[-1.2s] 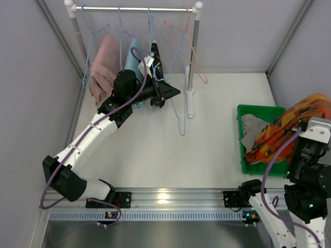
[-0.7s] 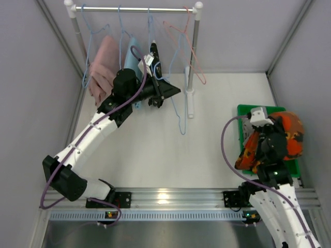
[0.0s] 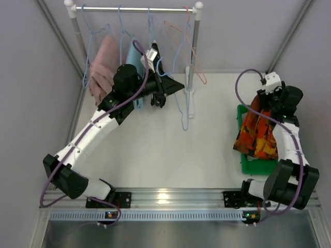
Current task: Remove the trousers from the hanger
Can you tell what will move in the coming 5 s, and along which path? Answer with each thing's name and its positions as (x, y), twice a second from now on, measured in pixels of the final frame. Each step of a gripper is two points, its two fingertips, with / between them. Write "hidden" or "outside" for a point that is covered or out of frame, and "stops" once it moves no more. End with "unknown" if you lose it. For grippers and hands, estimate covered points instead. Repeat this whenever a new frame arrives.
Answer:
empty blue wire hanger: (179, 77) (180, 81) (176, 85) (173, 81) (174, 88) (180, 97) (194, 98) (197, 87) (189, 63) (177, 47) (170, 45)
robot's left gripper: (184, 86)/(184, 86) (181, 93)/(182, 94) (181, 97)/(181, 97) (178, 90)/(178, 90) (179, 91)/(179, 91) (169, 86)/(185, 87) (156, 74)/(175, 80) (121, 53)/(144, 52) (88, 54)/(113, 48) (80, 67)/(105, 61) (94, 75)/(117, 73)
robot's right gripper: (265, 97)/(277, 92) (258, 109)/(280, 98) (222, 104)/(233, 94) (176, 111)/(184, 101) (166, 107)/(168, 105) (177, 103)/(177, 103) (191, 104)/(192, 104) (208, 97)/(208, 97) (187, 67)/(187, 67) (169, 44)/(169, 44) (164, 50)/(166, 50)

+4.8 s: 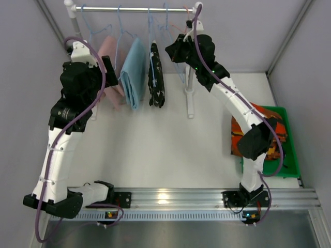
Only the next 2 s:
robot's left gripper: (89, 73)/(113, 69) (103, 79)/(125, 79) (107, 84)/(129, 86) (94, 94)/(117, 96) (93, 94)/(117, 96)
robot's right gripper: (165, 49)/(166, 49) (160, 60)/(175, 59) (192, 70)/(212, 62) (235, 102)/(258, 98) (241, 105)/(265, 102)

